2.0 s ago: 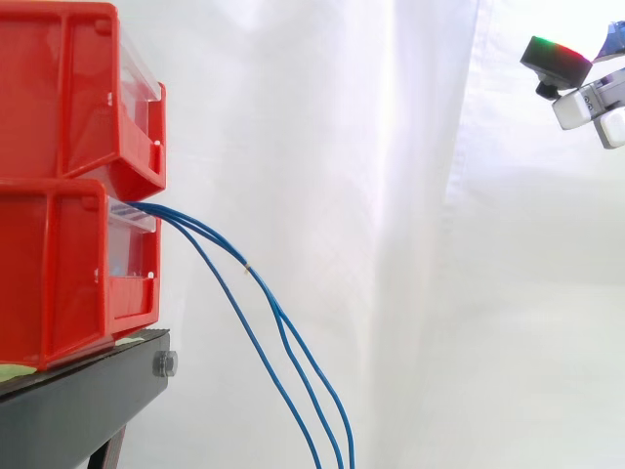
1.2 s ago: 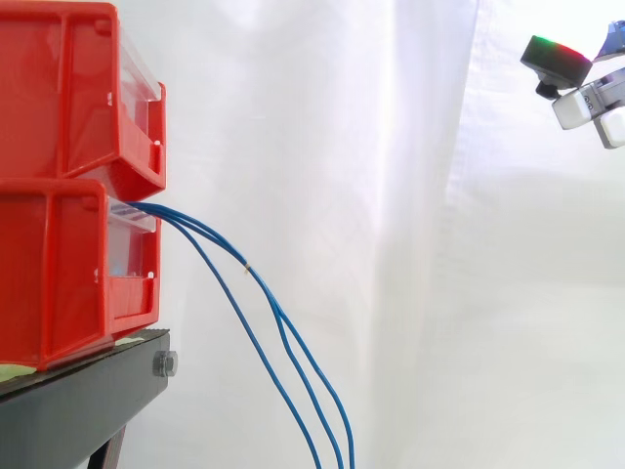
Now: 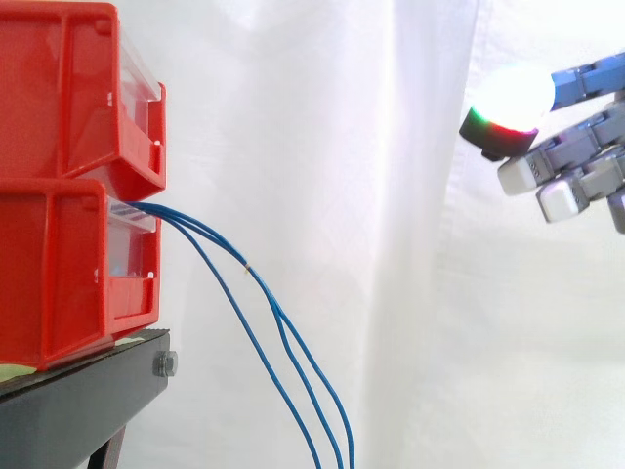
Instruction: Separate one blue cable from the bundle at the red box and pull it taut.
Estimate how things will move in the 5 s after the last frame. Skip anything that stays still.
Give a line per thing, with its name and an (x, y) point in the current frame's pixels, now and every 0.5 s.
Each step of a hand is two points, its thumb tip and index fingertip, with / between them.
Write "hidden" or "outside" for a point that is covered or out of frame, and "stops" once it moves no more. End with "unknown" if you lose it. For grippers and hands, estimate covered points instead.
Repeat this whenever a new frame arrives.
blue cable: (243, 319) (243, 319) (243, 319) (243, 319) (243, 319) (243, 319) (243, 319) (256, 315) (269, 312) (280, 308) (290, 300)
blue cable: (269, 307) (269, 307) (269, 307) (269, 307) (269, 307) (269, 307) (269, 307) (275, 305) (282, 304) (288, 302) (292, 298)
blue cable with yellow tag: (278, 308) (278, 308) (278, 308) (278, 308) (278, 308) (278, 308) (278, 308) (285, 306) (292, 304) (298, 301) (303, 296)
five-fingered robot hand: (623, 0)/(508, 100) (607, 52)/(467, 186) (529, 154)/(390, 257) (481, 172)/(358, 256) (435, 221)/(320, 295) (387, 266)/(273, 338) (336, 303)/(221, 377) (332, 291)/(220, 357) (328, 279)/(219, 337) (326, 267)/(221, 318) (306, 238)/(216, 282)

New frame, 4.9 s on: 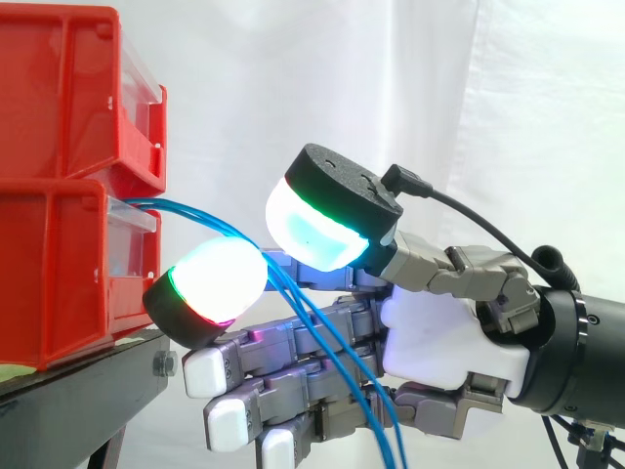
blue cable: (292, 299) (281, 302) (250, 316) (249, 316) (248, 319) (269, 317) (284, 312) (295, 303) (301, 288) (306, 273) (314, 260)
blue cable: (293, 298) (288, 299) (273, 306) (272, 306) (275, 308) (301, 302) (312, 300) (319, 297) (322, 291) (325, 285) (329, 277)
blue cable with yellow tag: (304, 296) (299, 298) (284, 306) (283, 307) (284, 308) (308, 303) (320, 301) (328, 299) (329, 296) (330, 293) (335, 288)
five-fingered robot hand: (305, 237)/(215, 280) (310, 240)/(221, 289) (307, 282)/(213, 342) (300, 278)/(201, 345) (290, 306)/(182, 382) (292, 301)/(186, 388) (314, 262)/(203, 354) (329, 238)/(219, 332) (333, 238)/(233, 325) (336, 238)/(247, 319) (344, 221)/(262, 299)

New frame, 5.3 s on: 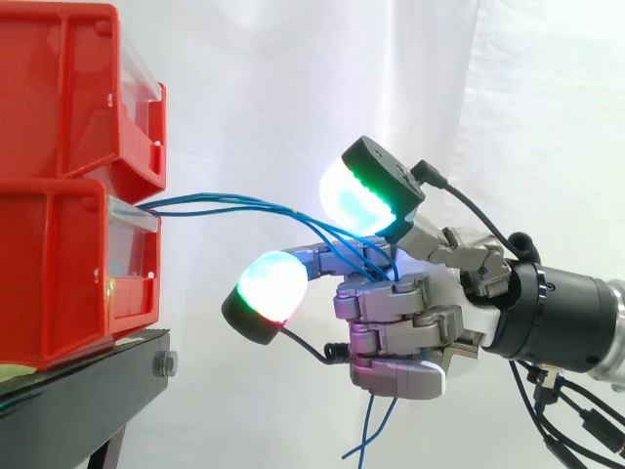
blue cable: (318, 253) (317, 250) (315, 244) (311, 227) (310, 219) (311, 220) (311, 220) (311, 231) (311, 233) (310, 224) (309, 216)
blue cable: (332, 273) (331, 270) (329, 265) (320, 249) (318, 242) (318, 242) (318, 243) (319, 253) (319, 253) (316, 244) (313, 234)
blue cable with yellow tag: (338, 284) (336, 282) (332, 277) (324, 265) (323, 258) (323, 259) (323, 260) (324, 269) (324, 269) (323, 259) (322, 249)
five-fingered robot hand: (349, 207)/(271, 285) (336, 199)/(274, 277) (324, 189)/(274, 263) (316, 171)/(270, 233) (313, 160)/(268, 219) (311, 160)/(269, 220) (309, 175)/(266, 218) (312, 192)/(265, 230) (313, 184)/(267, 225) (311, 154)/(270, 204) (309, 124)/(273, 183)

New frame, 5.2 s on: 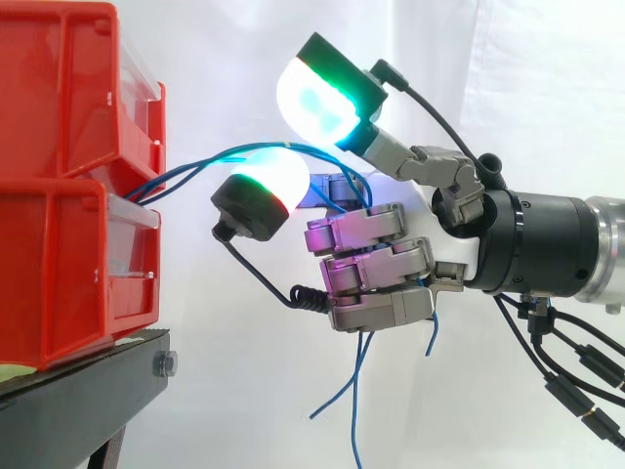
blue cable: (309, 213) (310, 214) (312, 218) (312, 221) (313, 225) (313, 228) (316, 226) (318, 225) (320, 240) (324, 265) (323, 269)
blue cable: (311, 231) (308, 230) (311, 231) (308, 232) (307, 242) (307, 248) (308, 255) (304, 263) (305, 262) (313, 273) (317, 272)
blue cable with yellow tag: (321, 245) (320, 250) (317, 269) (317, 259) (315, 267) (317, 272) (318, 279) (311, 290) (279, 304) (240, 319) (251, 320)
five-fingered robot hand: (309, 112)/(274, 175) (317, 139)/(273, 176) (332, 176)/(270, 177) (298, 132)/(256, 183) (309, 165)/(260, 194) (319, 173)/(268, 189) (330, 190)/(268, 185) (339, 227)/(247, 202) (326, 213)/(229, 220) (305, 160)/(222, 229) (326, 190)/(234, 227)

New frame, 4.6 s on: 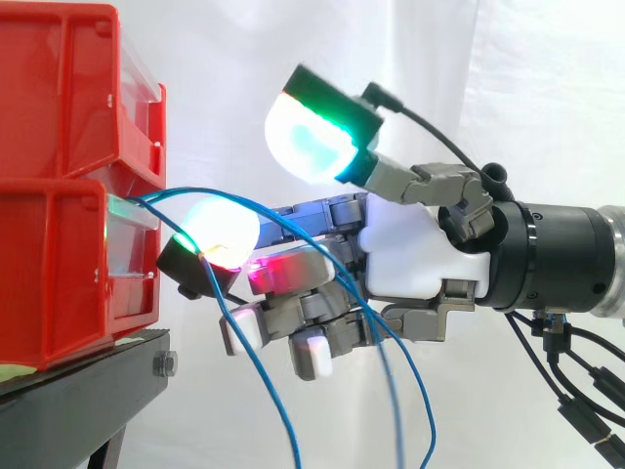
blue cable: (324, 270) (323, 268) (325, 270) (327, 270) (328, 268) (323, 257) (322, 243) (322, 232) (320, 257) (321, 250) (325, 249)
blue cable: (314, 276) (318, 271) (325, 272) (328, 273) (327, 273) (326, 275) (275, 304) (258, 312) (252, 315) (249, 316) (254, 314)
blue cable with yellow tag: (232, 322) (255, 320) (258, 318) (253, 318) (251, 318) (251, 319) (251, 319) (253, 317) (253, 318) (252, 318) (273, 312)
five-fingered robot hand: (301, 149)/(221, 231) (333, 200)/(237, 226) (330, 214)/(256, 239) (315, 204)/(266, 248) (308, 194)/(269, 247) (343, 233)/(275, 243) (349, 220)/(293, 230) (375, 168)/(305, 246) (385, 184)/(305, 296) (361, 161)/(288, 276) (334, 174)/(280, 291)

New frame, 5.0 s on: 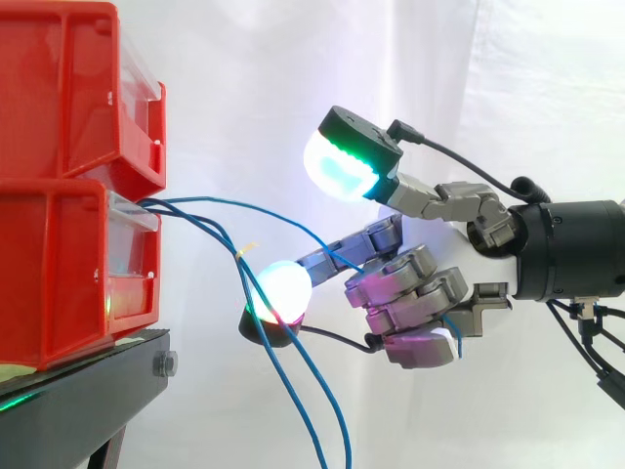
blue cable: (325, 249) (327, 236) (329, 202) (328, 185) (327, 182) (325, 179) (323, 177) (320, 176) (316, 177) (313, 176) (315, 202)
five-fingered robot hand: (334, 174)/(280, 291) (324, 183)/(285, 271) (335, 155)/(294, 209) (341, 132)/(301, 184) (336, 118)/(299, 179) (335, 124)/(298, 175) (335, 130)/(297, 172) (336, 118)/(299, 168) (337, 94)/(303, 165) (329, 109)/(310, 160) (337, 125)/(300, 200)

